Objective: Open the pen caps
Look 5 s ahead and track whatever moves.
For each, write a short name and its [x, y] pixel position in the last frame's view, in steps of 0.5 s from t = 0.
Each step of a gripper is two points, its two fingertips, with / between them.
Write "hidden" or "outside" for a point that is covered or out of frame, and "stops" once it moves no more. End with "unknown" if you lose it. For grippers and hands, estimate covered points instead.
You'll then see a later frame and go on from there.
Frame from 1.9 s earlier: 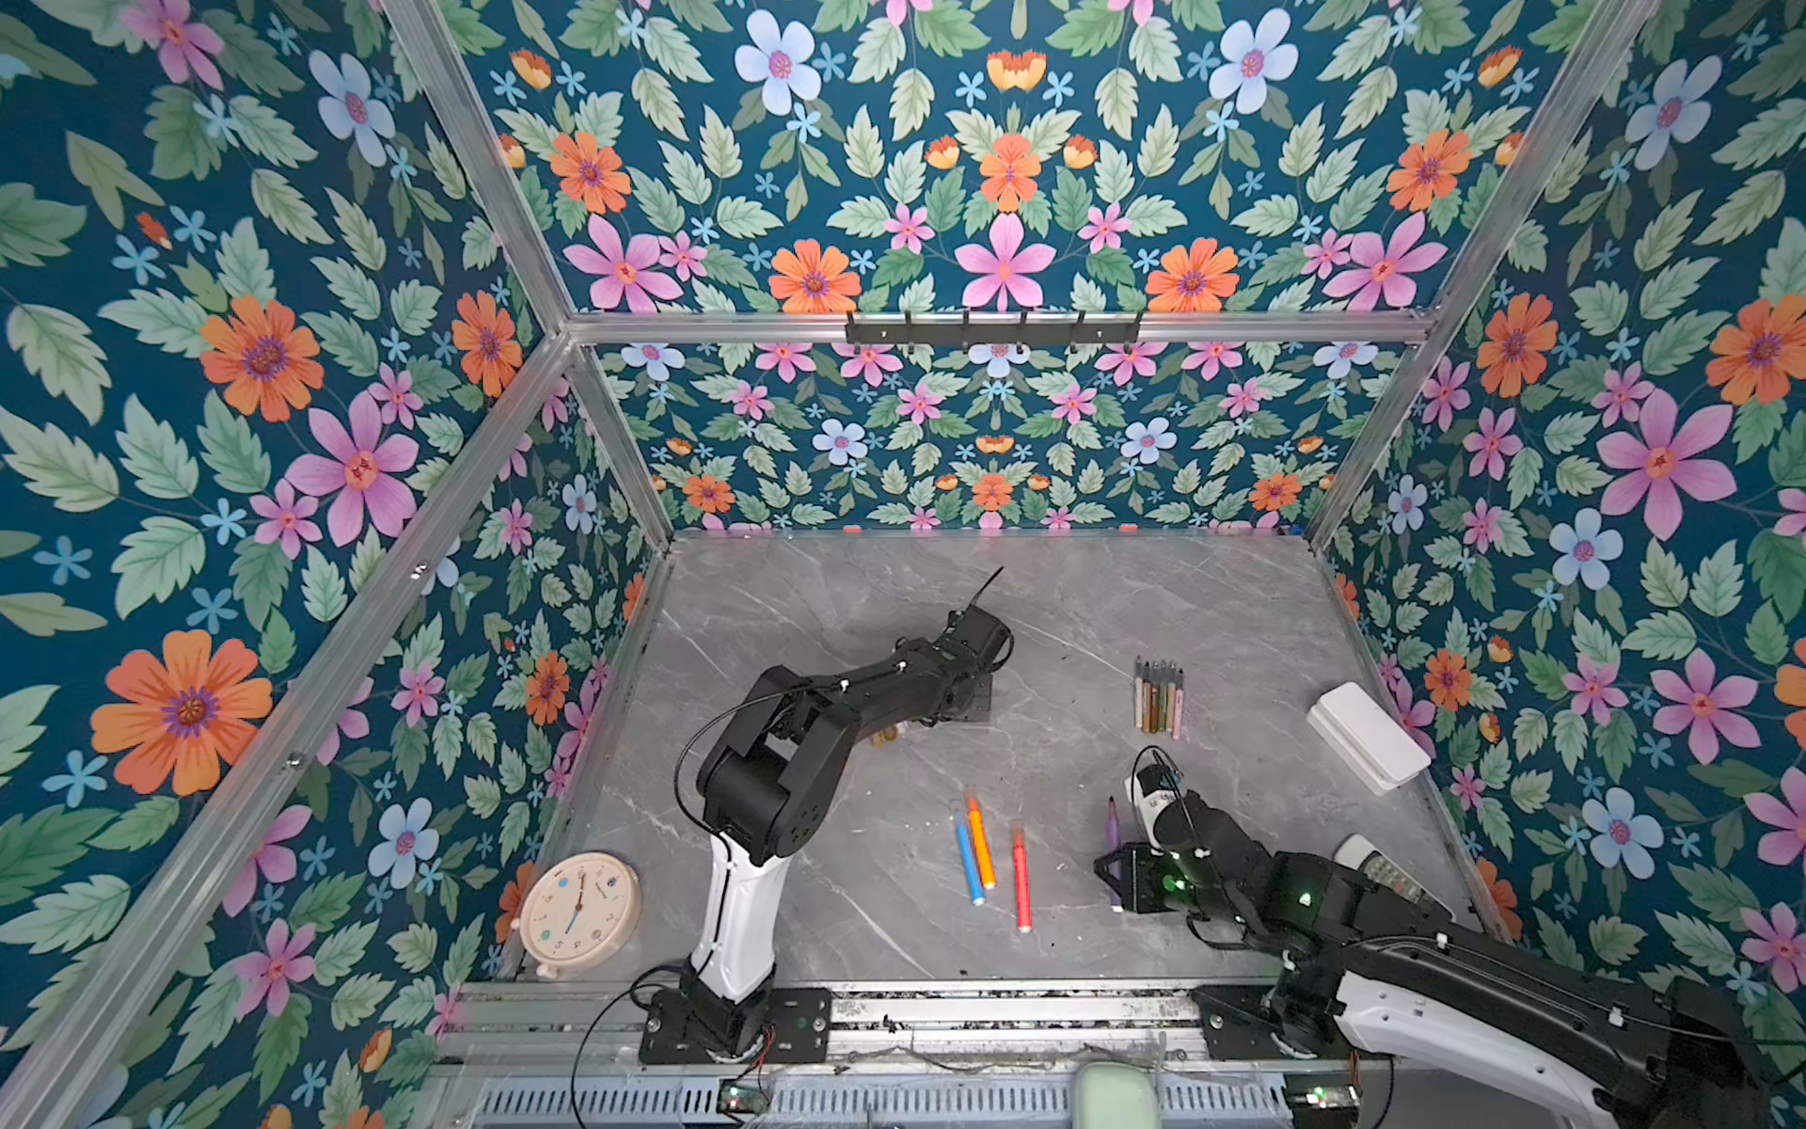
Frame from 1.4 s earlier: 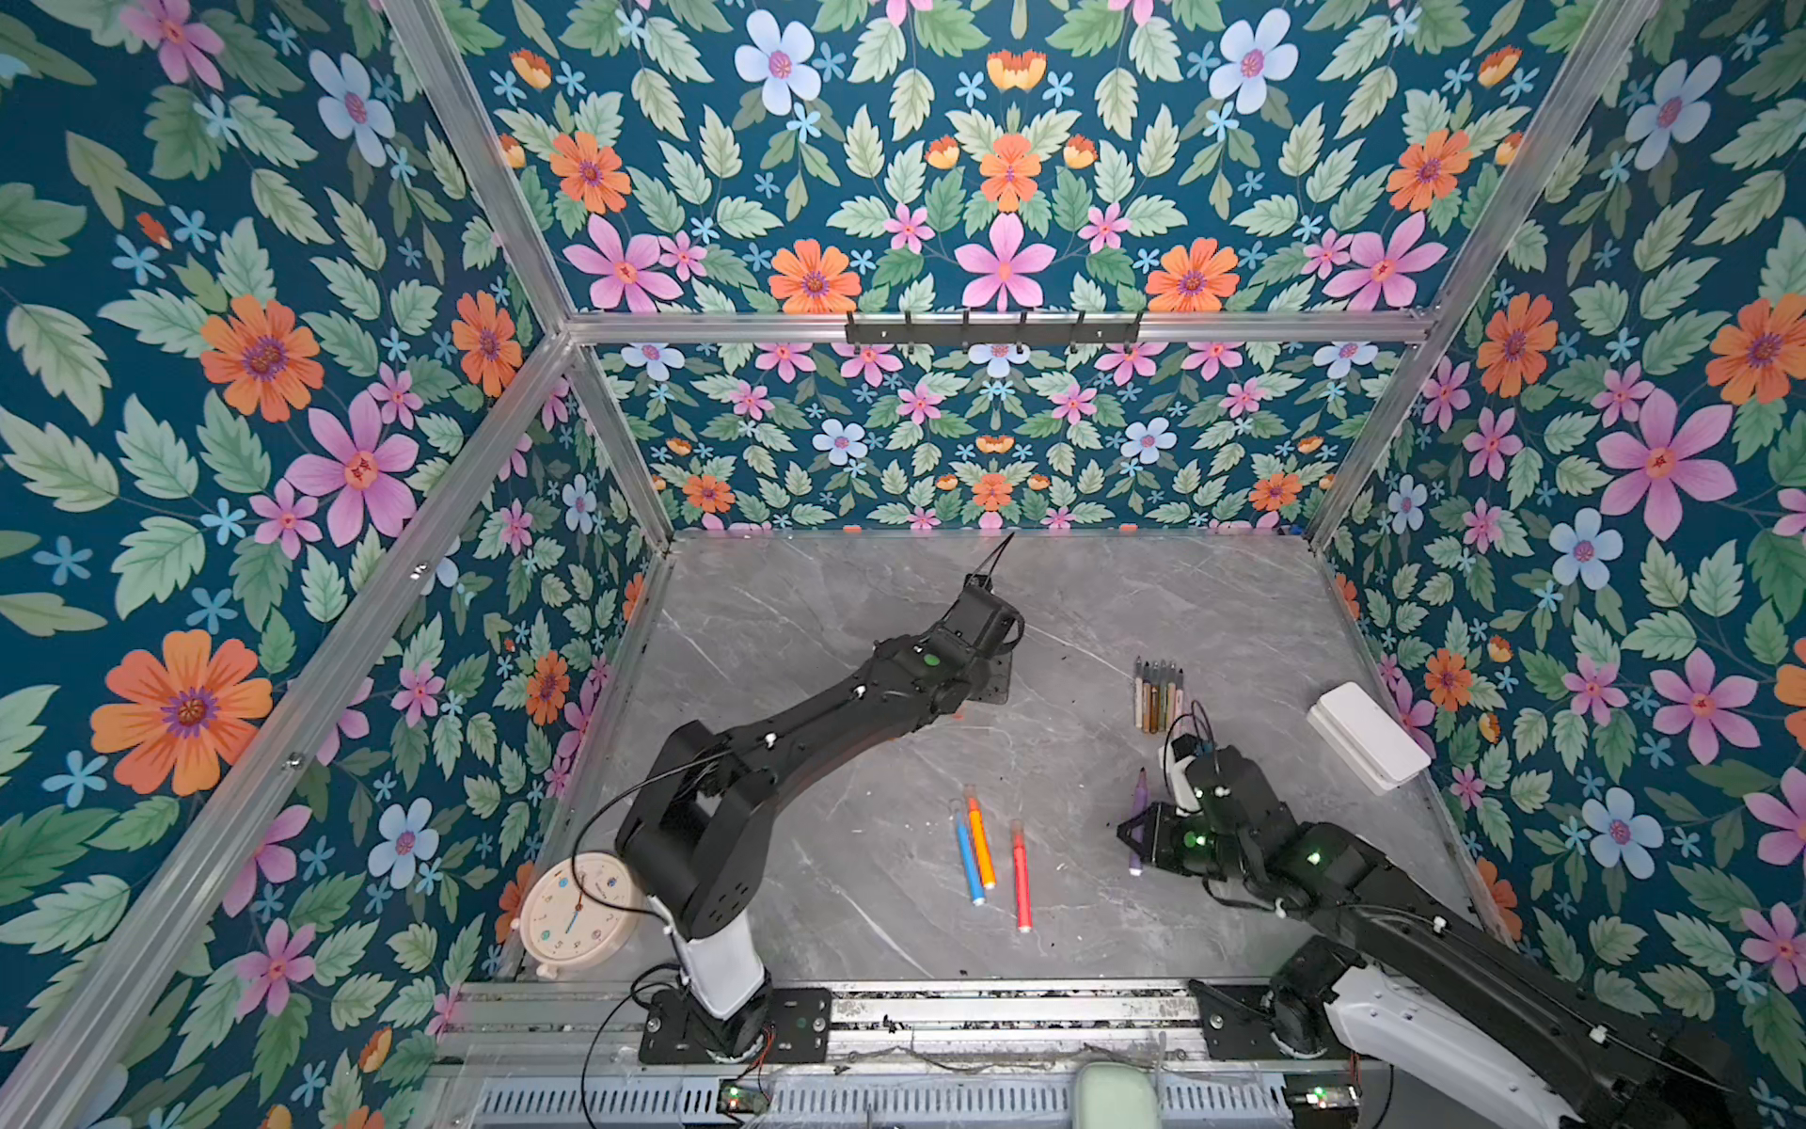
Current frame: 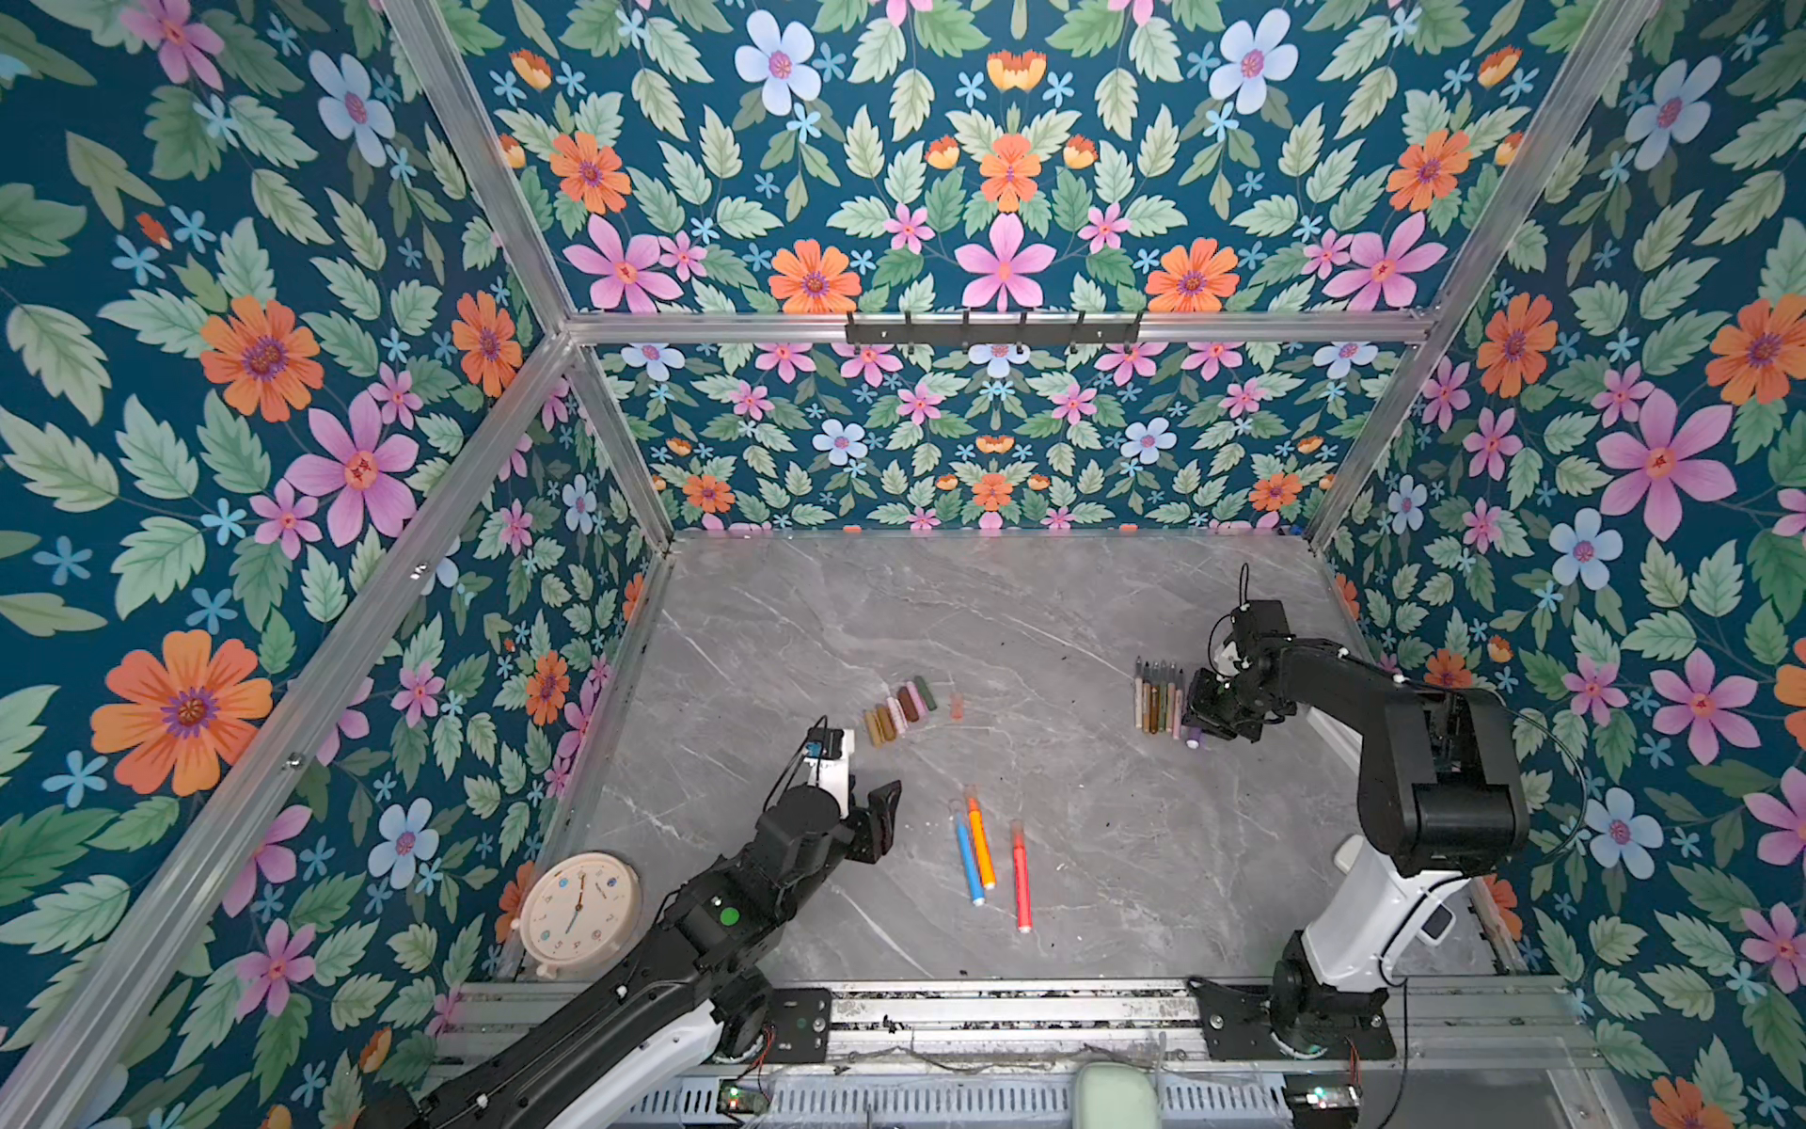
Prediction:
pink-red pen: [1021, 881] [1021, 881] [1021, 881] [1021, 881] [1021, 881] hidden hidden hidden [1061, 835] [1064, 838] [1044, 842]
translucent red pen cap: [1019, 841] [1019, 841] [1019, 841] [1019, 841] [1019, 841] hidden hidden hidden [1053, 787] [1055, 790] [1031, 794]
robot's left gripper: [857, 781]/[900, 788] [859, 780]/[902, 788] [858, 780]/[902, 788] [853, 778]/[910, 787] [825, 771]/[895, 773] [818, 775]/[888, 775] [814, 773]/[883, 771] [831, 774]/[898, 778] [895, 772]/[953, 774] [929, 773]/[981, 773] [962, 774]/[1001, 775]
robot's right gripper: [1188, 720]/[1196, 725] [1183, 711]/[1198, 720] [1181, 704]/[1196, 713] [1094, 793]/[1111, 795] [1023, 882]/[1048, 874] [1018, 907]/[1043, 898] [1031, 907]/[1035, 905] [1064, 864]/[1071, 864] [1059, 859]/[1066, 859] [1062, 867]/[1068, 867] [1045, 870]/[1051, 869]

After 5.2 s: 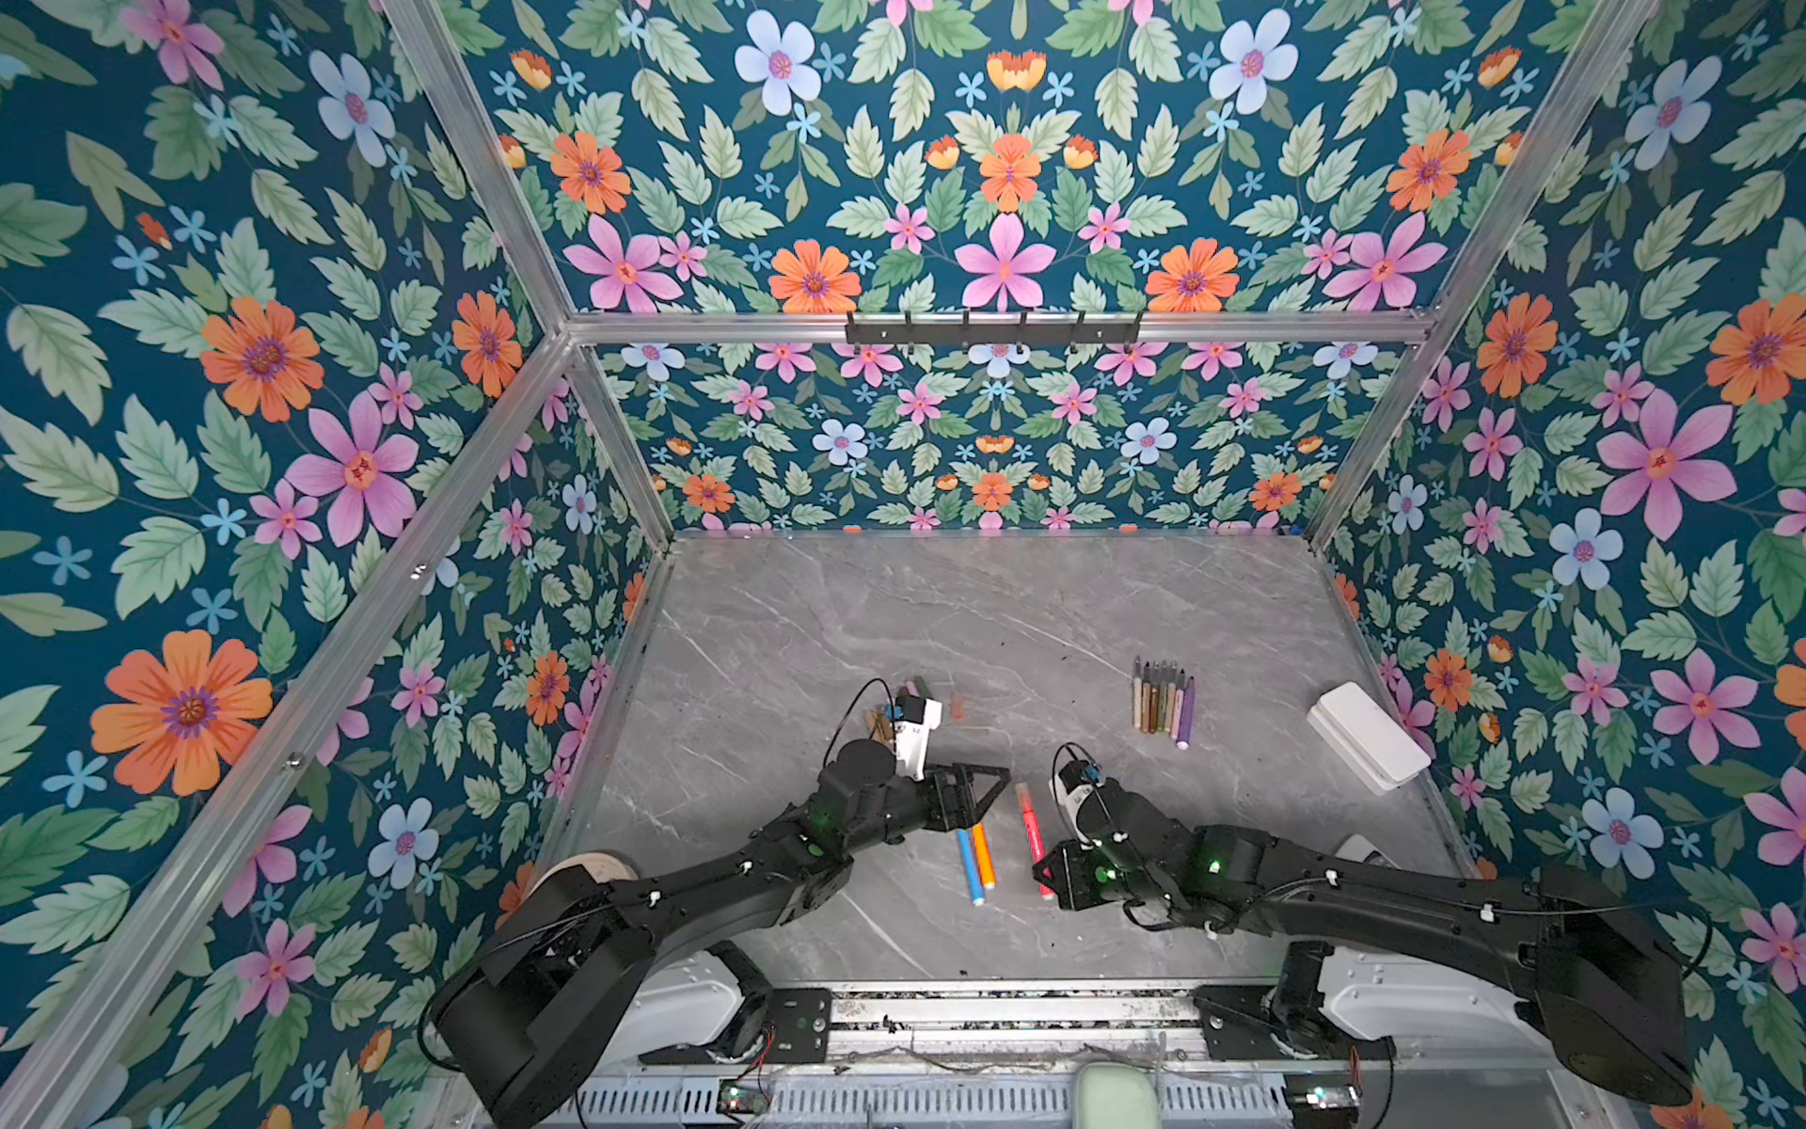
robot's left gripper: [973, 774]/[1008, 776] [988, 783]/[1012, 783] [1009, 789]/[1023, 789] [1016, 787]/[1025, 788] [1022, 791]/[1032, 791] stops

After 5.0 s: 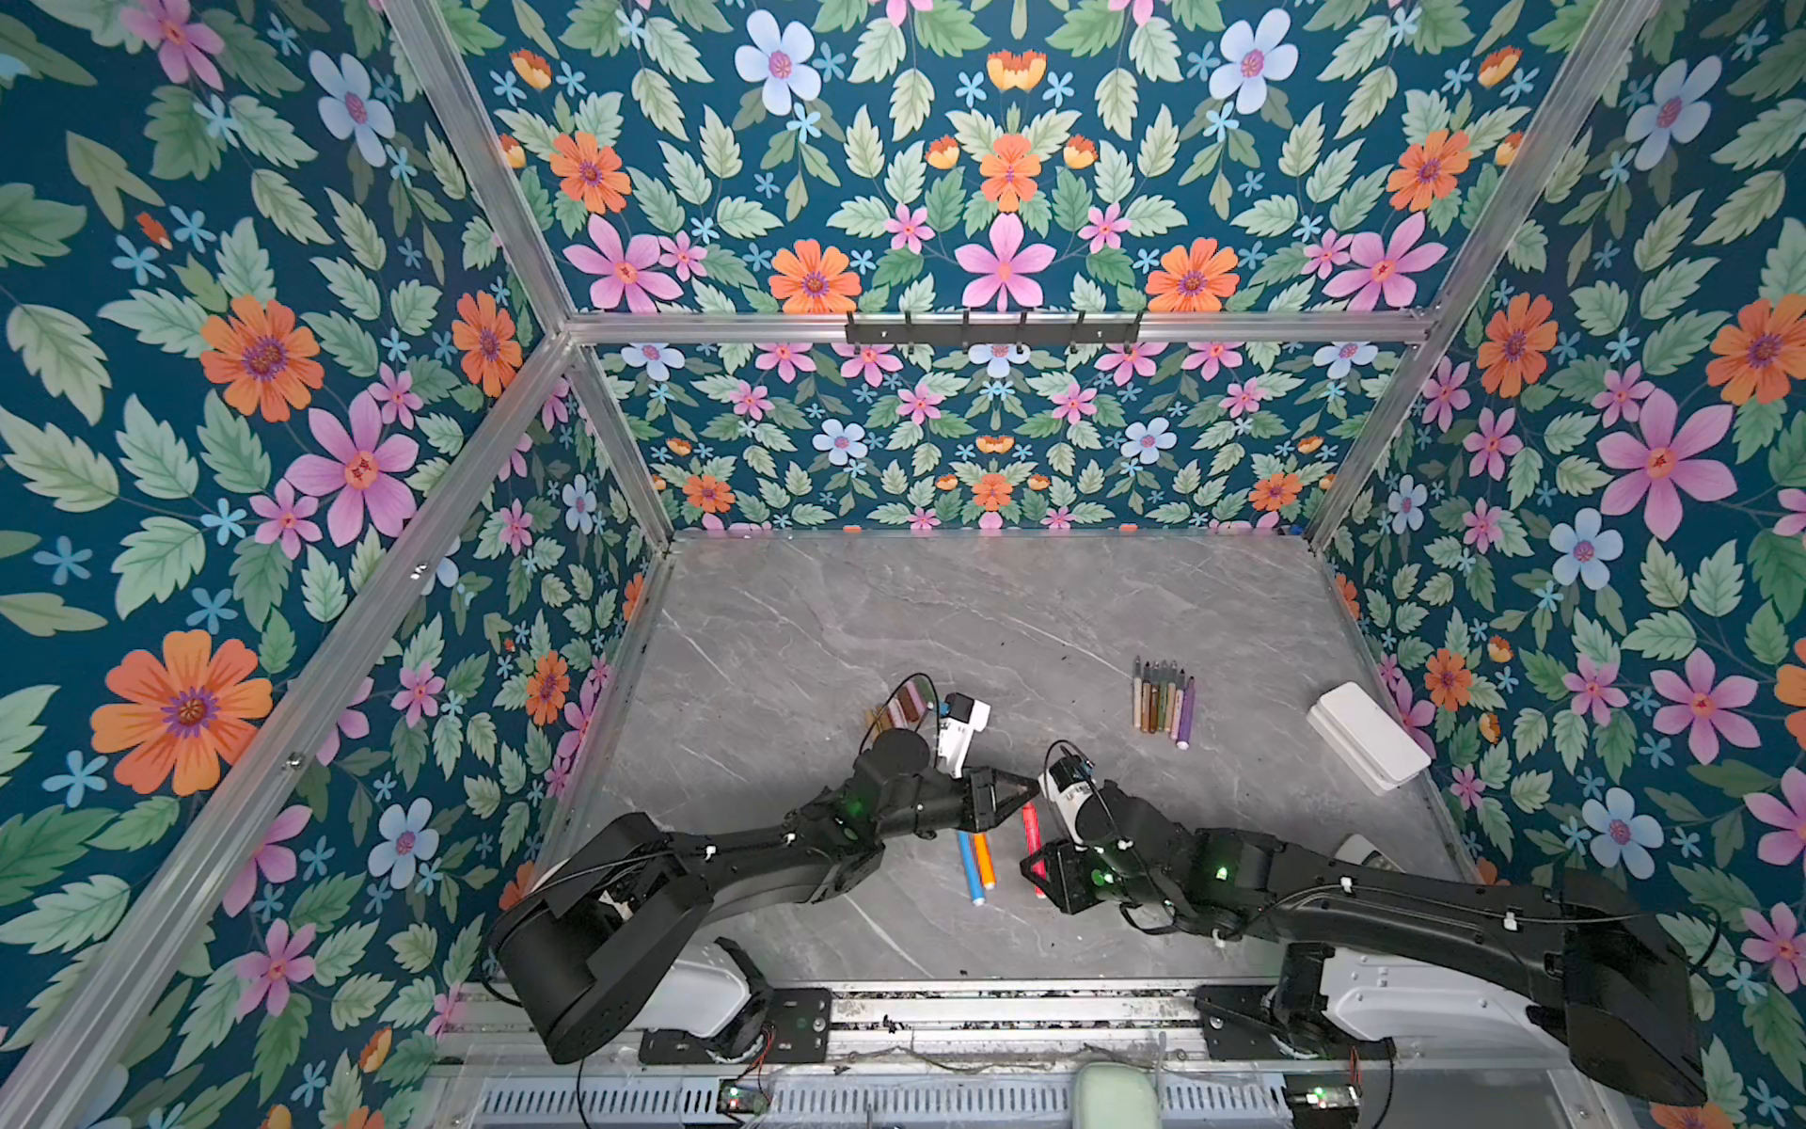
pink-red pen: [1033, 844] [1034, 847] [1035, 850] [1050, 855] [1121, 845] [1136, 849] [1174, 807] [1229, 733] [1228, 720] [1224, 717] [1214, 714]
translucent red pen cap: [1027, 793] hidden hidden hidden hidden hidden hidden [971, 706] stops
robot's left gripper: [1032, 787]/[1037, 788] [1036, 783]/[1041, 783] [1016, 658]/[1021, 657] [989, 661]/[996, 660] [982, 687]/[990, 687] [979, 698]/[987, 700] [968, 698]/[986, 702] [966, 676]/[997, 682] [874, 742]/[907, 746] [821, 763]/[891, 766] [818, 758]/[888, 763]
robot's right gripper: [1022, 868]/[1039, 863] [1029, 861]/[1036, 859] [1028, 873]/[1035, 872] [1041, 878]/[1048, 876] [1110, 867]/[1117, 867] [1121, 874]/[1128, 874] [1155, 834]/[1163, 836] [1217, 741]/[1223, 746] [1211, 734]/[1218, 739] [1210, 730]/[1216, 735] [1198, 723]/[1215, 737]

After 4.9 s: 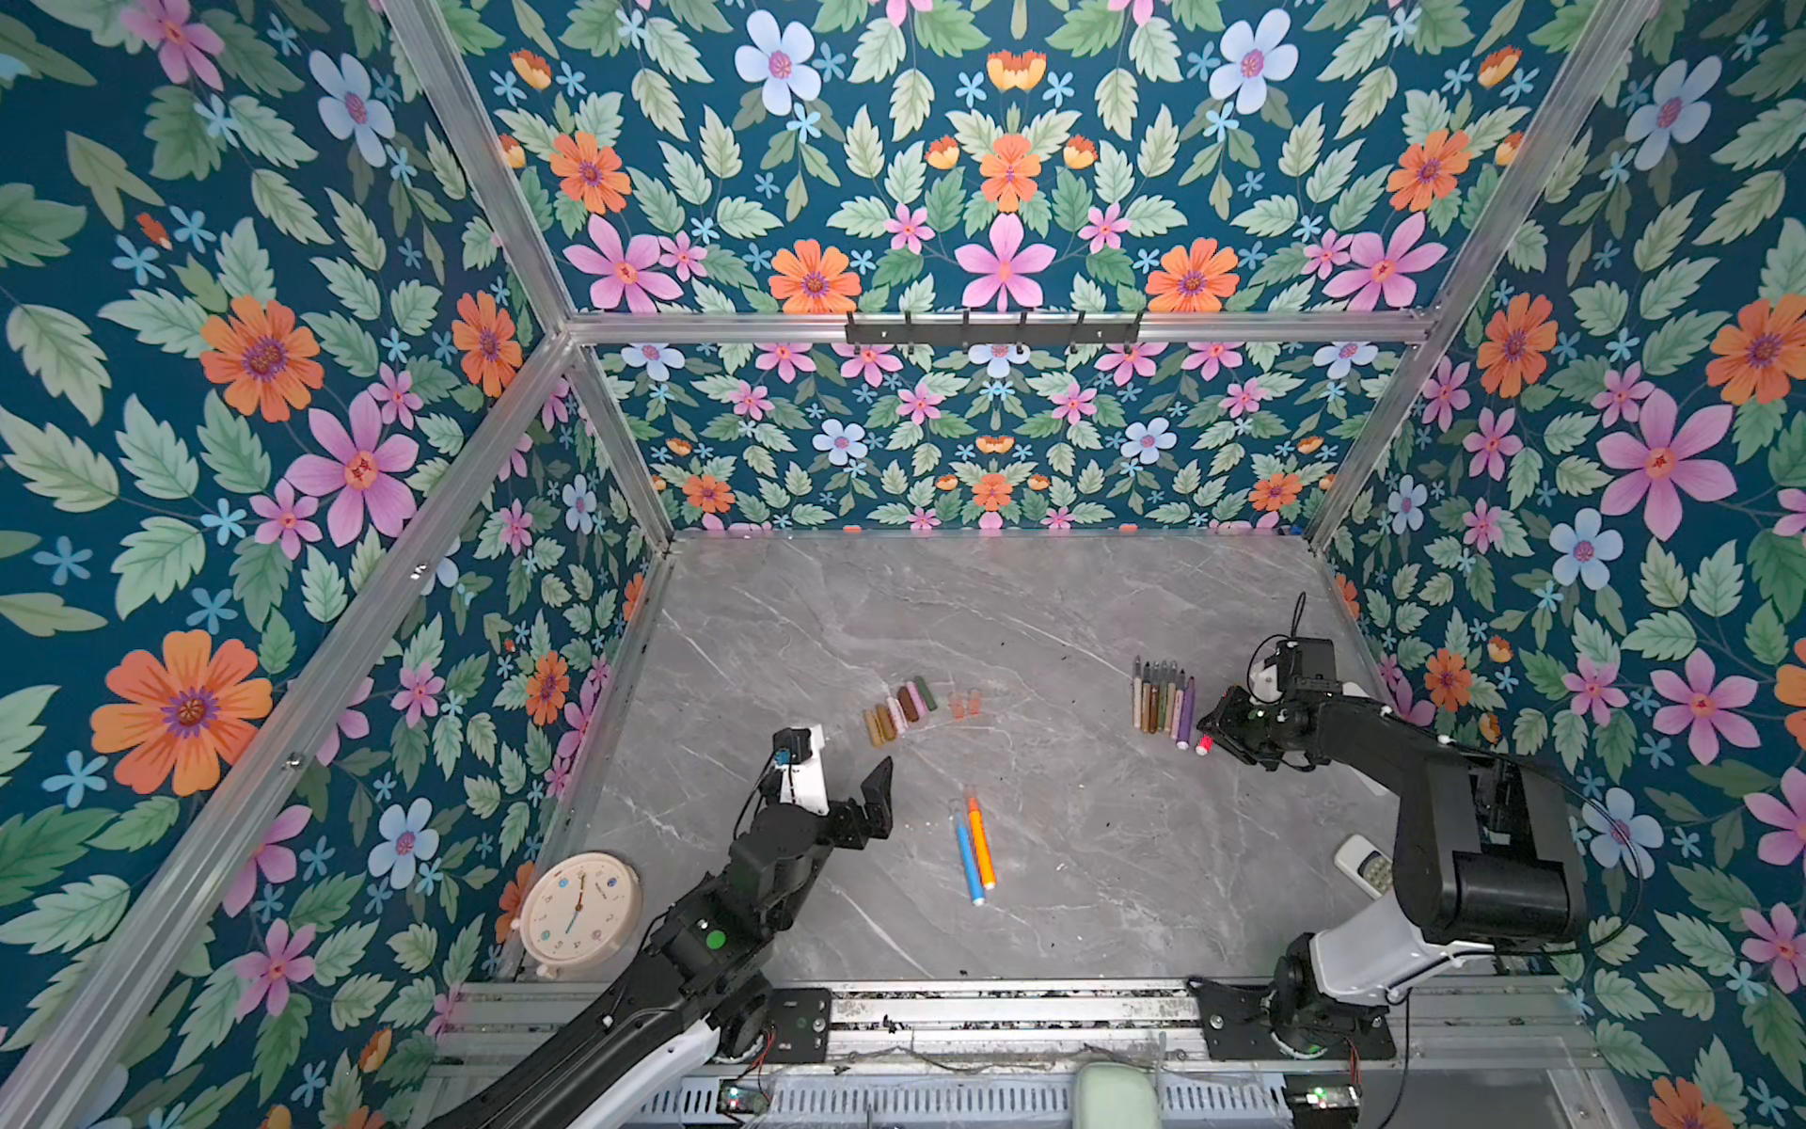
orange pen: [979, 841] [979, 841] [979, 841] [979, 841] hidden hidden [1030, 816] stops
translucent orange pen cap: [974, 804] [974, 804] hidden hidden hidden hidden [1016, 768] stops
robot's left gripper: [821, 758]/[891, 764] [818, 758]/[888, 762] [799, 758]/[871, 754] [787, 760]/[859, 752] [785, 761]/[856, 752] [789, 764]/[862, 756] [942, 751]/[997, 752] [997, 770]/[1024, 763] [1007, 763]/[1023, 757] [1020, 764]/[1029, 760] [1022, 762]/[1026, 760]
robot's right gripper: [1201, 724]/[1214, 735] [1193, 716]/[1213, 733] [1072, 783]/[1096, 785] [979, 858]/[1003, 849] [989, 865]/[1007, 858] [1029, 852]/[1032, 852] [1037, 842]/[1043, 841] [1022, 842]/[1027, 841] stops

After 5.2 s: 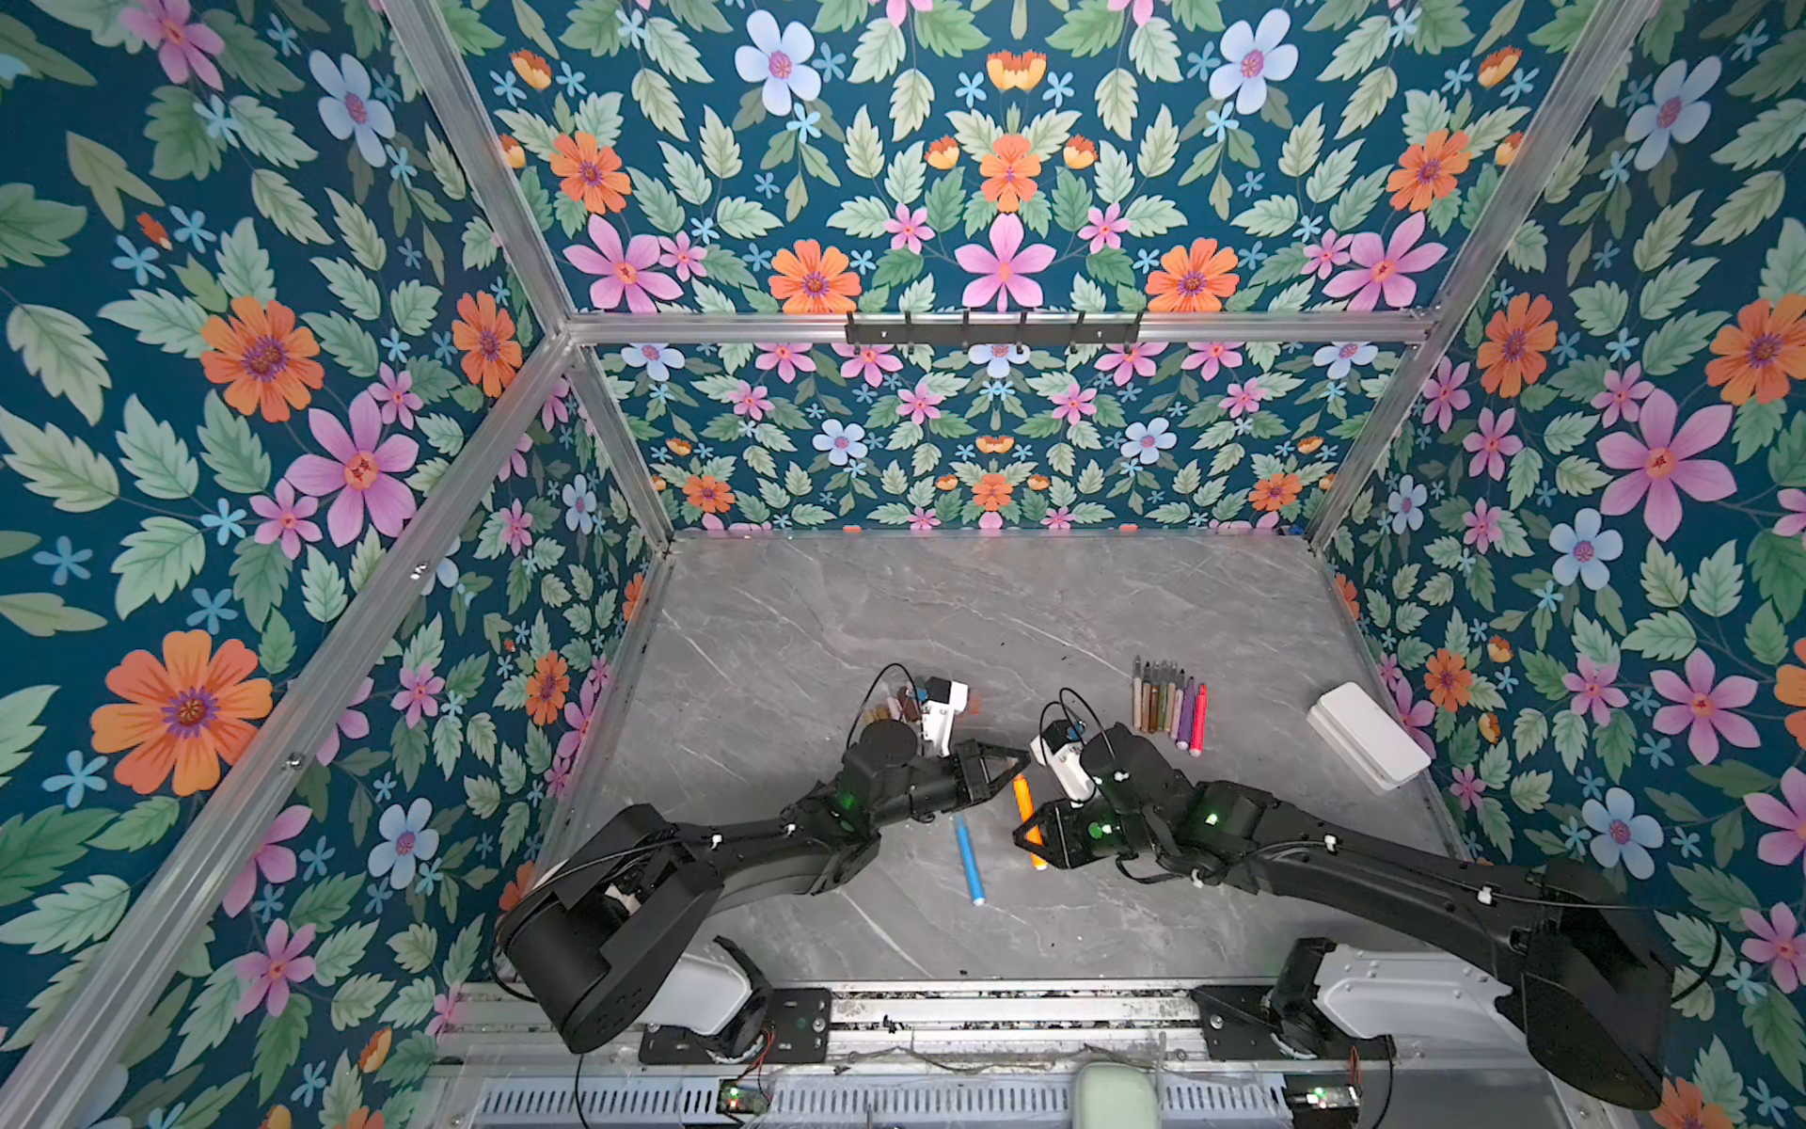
orange pen: [1027, 816] [1017, 787] [1032, 835] [1084, 816] [1125, 815] [1164, 787] [1228, 748] [1236, 727] [1212, 731] stops
translucent orange pen cap: [1019, 765] [1008, 733] hidden hidden hidden [971, 729] stops
robot's left gripper: [1024, 760]/[1028, 759] [1013, 725]/[1017, 722] [971, 657]/[975, 654] [950, 693]/[957, 691] [940, 724]/[950, 721] [936, 714]/[954, 710] [900, 730]/[919, 728] [863, 768]/[882, 768] [860, 777]/[879, 776] [854, 774]/[871, 773] [838, 765]/[854, 764]
robot's right gripper: [1016, 836]/[1028, 833] [1001, 813]/[1009, 811] [1014, 861]/[1021, 859] [1076, 837]/[1084, 837] [1103, 839]/[1112, 840] [1151, 803]/[1160, 804] [1202, 756]/[1211, 761] [1215, 740]/[1222, 745] [1200, 728]/[1220, 745] [1187, 726]/[1209, 737] [991, 868]/[1014, 861]

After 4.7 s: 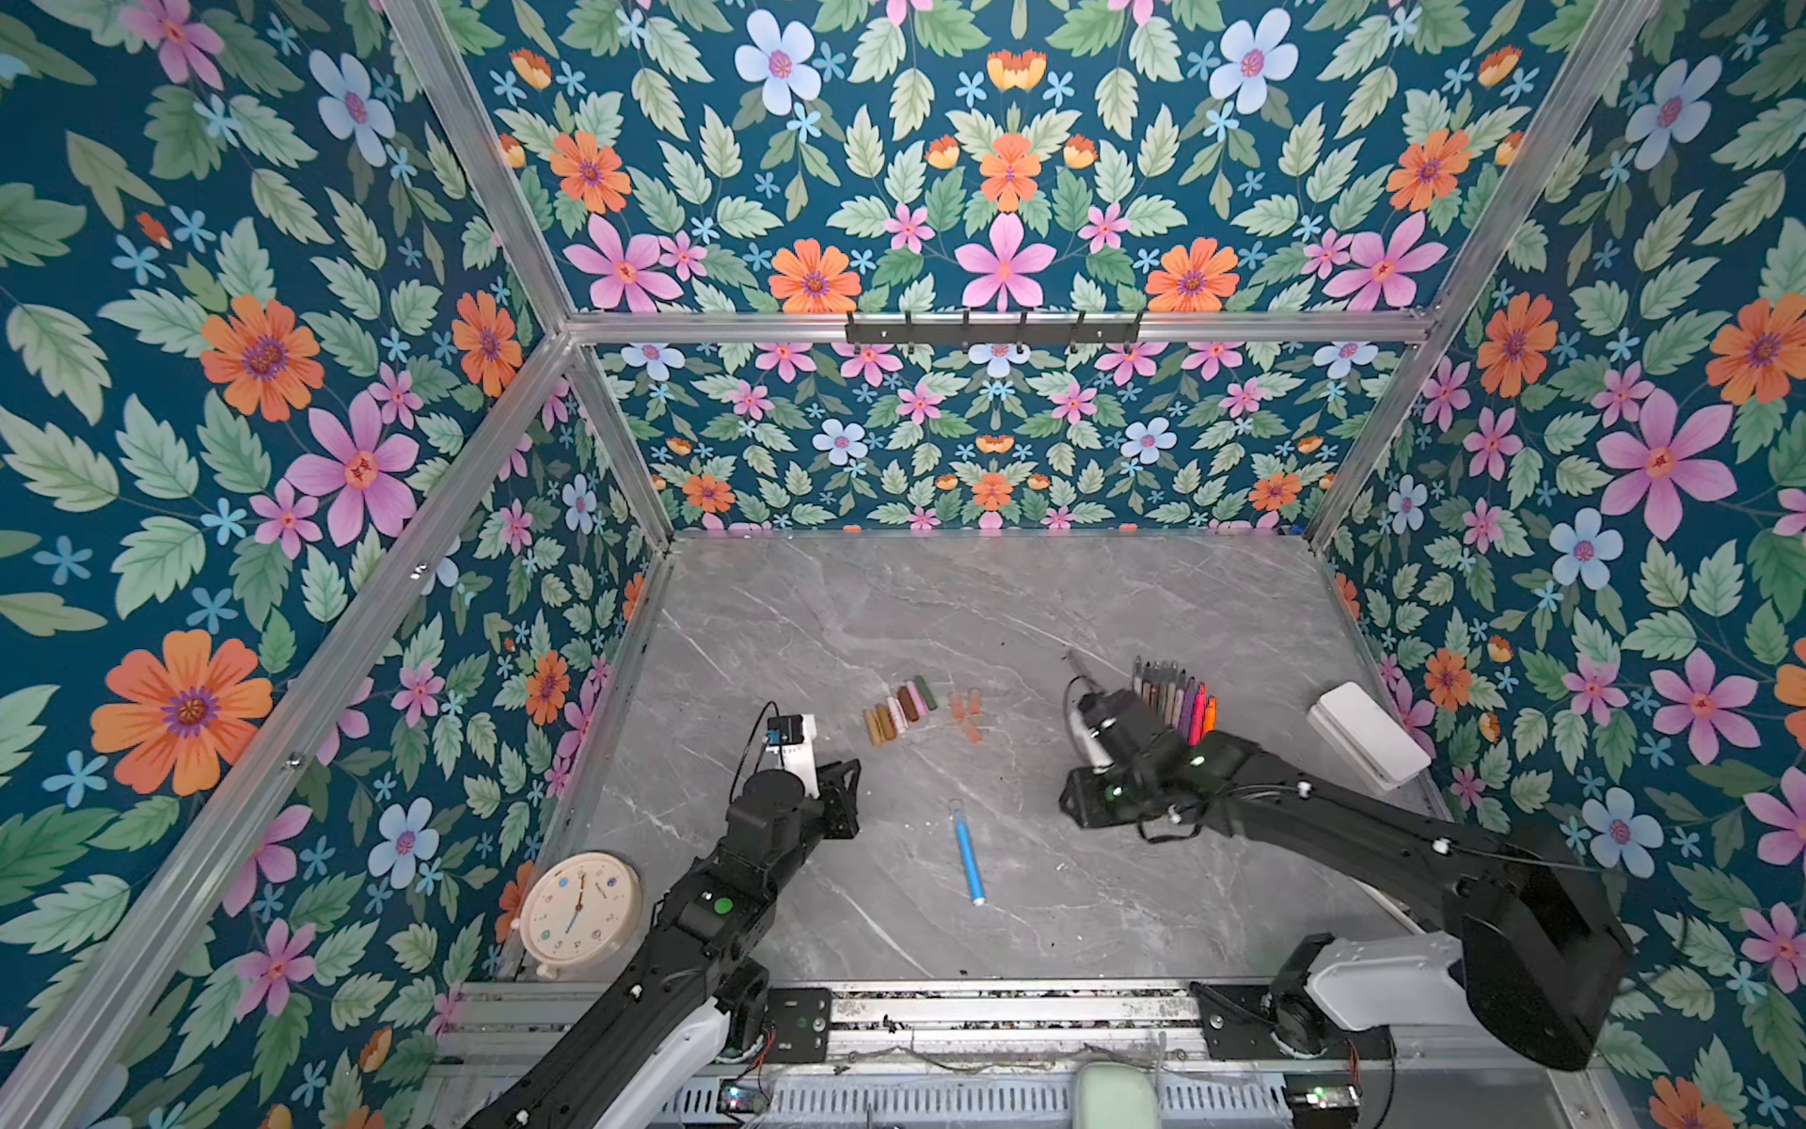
blue pen: [968, 858] hidden hidden hidden [1067, 807] [1053, 811] [1041, 816] stops
robot's left gripper: [843, 767]/[859, 766] [836, 767]/[853, 765] [835, 768]/[852, 766] [834, 766]/[851, 764] [910, 783]/[925, 784] [998, 770]/[1011, 770] [1030, 772]/[1042, 771] stops
robot's right gripper: [1066, 801]/[1090, 798] [967, 880]/[985, 875] [964, 889]/[982, 883] [984, 875]/[986, 874] [1059, 838]/[1066, 837] [1059, 850]/[1065, 850] [1041, 852]/[1046, 851] [1038, 855]/[1044, 854] [1035, 855]/[1040, 853] stops

